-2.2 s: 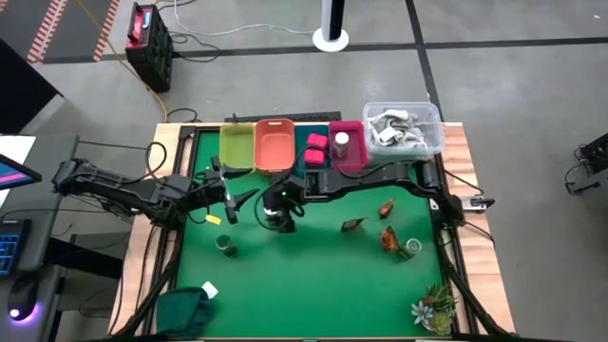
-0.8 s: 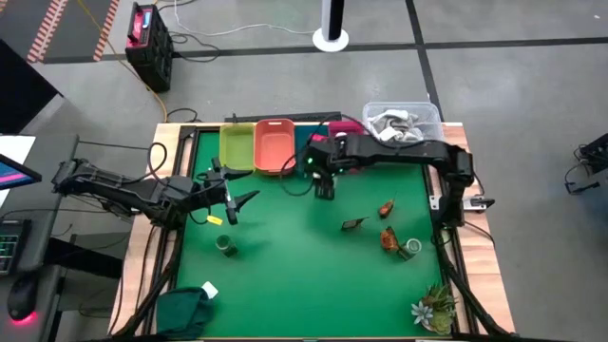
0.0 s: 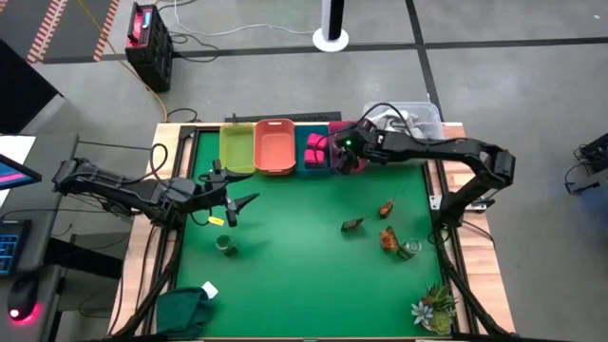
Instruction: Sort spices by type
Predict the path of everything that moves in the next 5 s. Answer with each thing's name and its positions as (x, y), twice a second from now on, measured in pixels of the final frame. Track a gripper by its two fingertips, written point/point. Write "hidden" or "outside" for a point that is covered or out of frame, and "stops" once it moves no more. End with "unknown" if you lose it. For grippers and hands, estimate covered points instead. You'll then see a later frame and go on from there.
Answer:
robot's left gripper: (253, 176)/(259, 193) (253, 176)/(259, 193) (253, 176)/(259, 193) (253, 175)/(258, 192) (253, 175)/(258, 192) (252, 175)/(258, 193) (263, 182)/(268, 199) (280, 188)/(285, 206) (278, 184)/(282, 202) stops
robot's right gripper: (338, 148)/(345, 138) (337, 156)/(345, 145) (337, 157)/(346, 145) (338, 160)/(346, 148) (339, 163)/(348, 146) (335, 193)/(339, 171) (352, 226)/(353, 205) (386, 232)/(390, 213) (408, 250)/(415, 232) (411, 255)/(420, 238) (404, 256)/(412, 240)

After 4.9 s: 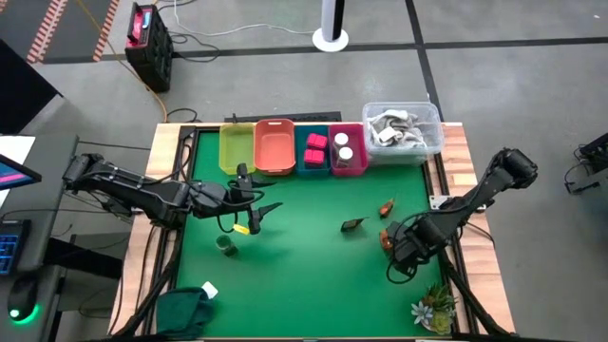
green herb jar: hidden hidden hidden (331, 246) hidden (316, 224) stops
robot's left gripper: (277, 183)/(282, 202) (277, 183)/(282, 202) (277, 183)/(282, 202) (277, 185)/(281, 203) (267, 197)/(272, 214) (260, 198)/(266, 214) (280, 202)/(285, 218) (306, 202)/(310, 220) (326, 203)/(330, 220) (324, 207)/(327, 224) (322, 211)/(324, 224)
robot's right gripper: (405, 257)/(413, 241) (407, 255)/(411, 243) (394, 273)/(397, 260) (350, 261)/(349, 247) (320, 238)/(317, 225) (313, 228)/(309, 208) (325, 202)/(325, 180) (339, 193)/(344, 173) (332, 183)/(339, 162) stops

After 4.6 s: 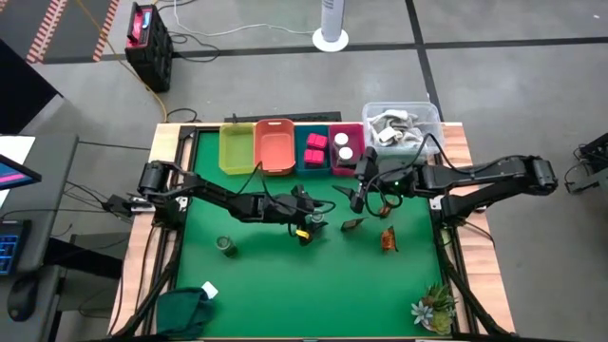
green herb jar: (316, 224) (316, 222) (286, 196) (247, 164) (233, 153) (233, 144) (237, 139) stops
robot's left gripper: (323, 207)/(326, 224) (322, 212)/(324, 223) (306, 177)/(309, 190) (253, 146)/(262, 155) (229, 140)/(240, 144) (229, 135)/(239, 138) (233, 128)/(244, 131) (233, 126)/(247, 131) (258, 160)/(265, 174) (247, 217)/(247, 237) (240, 232)/(244, 251)

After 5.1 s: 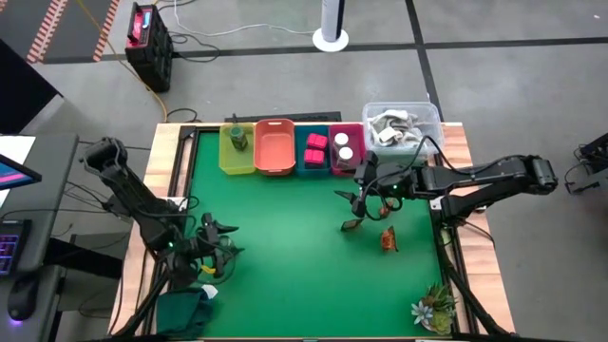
green herb jar: (226, 246) (226, 244) (224, 239) (228, 213) (232, 187) (235, 171) (239, 156) stops
robot's left gripper: (239, 231)/(243, 250) (232, 225)/(238, 243) (233, 225)/(237, 237) (234, 199)/(241, 208) (235, 163)/(243, 172) (231, 135)/(241, 140) (237, 134)/(247, 138) (237, 135)/(250, 141) (250, 145)/(260, 158) (299, 192)/(302, 209) (336, 204)/(338, 222)
robot's right gripper: (334, 191)/(340, 170) (334, 190)/(340, 170) (334, 191)/(340, 170) (333, 188)/(339, 168) (332, 188)/(339, 168) (332, 188)/(338, 167) (332, 189)/(339, 168) (333, 189)/(339, 168) (336, 198)/(340, 176) (344, 191)/(350, 171) (363, 189)/(370, 172)

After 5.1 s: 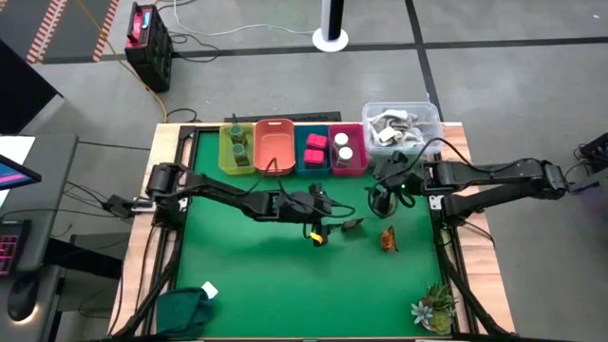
dark brown spice packet: (352, 225) (352, 225) (352, 225) (344, 216) (311, 173) (283, 139) (279, 135) (274, 131) (275, 138) (273, 135) (273, 133)
robot's left gripper: (340, 207)/(342, 225) (347, 209)/(348, 227) (349, 209)/(351, 223) (345, 209)/(345, 209) (308, 155)/(308, 155) (286, 133)/(286, 133) (279, 131)/(279, 131) (277, 129)/(277, 129) stops

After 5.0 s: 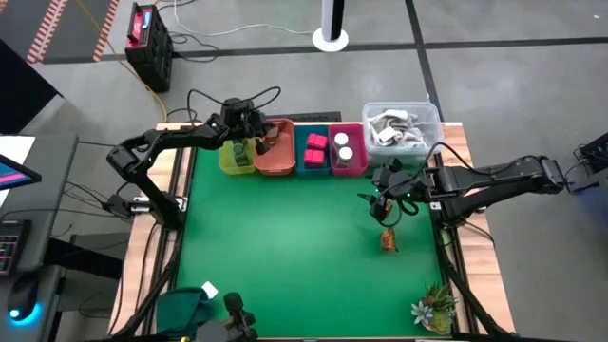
small orange spice packet: (386, 209) (386, 209) (386, 209) (386, 209) hidden (386, 209) (381, 208) (374, 206) (325, 192) (276, 160) (270, 141)
robot's left gripper: (275, 126)/(275, 126) (273, 135)/(273, 135) (271, 134)/(271, 135) (266, 125)/(271, 133) (271, 137)/(276, 148) (278, 163)/(281, 174) (280, 169)/(284, 181) (269, 162)/(274, 175) (257, 169)/(263, 181) (238, 164)/(243, 175) (240, 168)/(245, 178)
robot's right gripper: (358, 194)/(364, 177) (358, 194)/(364, 177) (357, 194)/(364, 177) (357, 194)/(364, 177) (375, 197)/(386, 184) (391, 204)/(390, 185) (396, 205)/(393, 190) (391, 197)/(390, 196) (336, 183)/(336, 182) (285, 150)/(285, 149) (280, 134)/(280, 133)

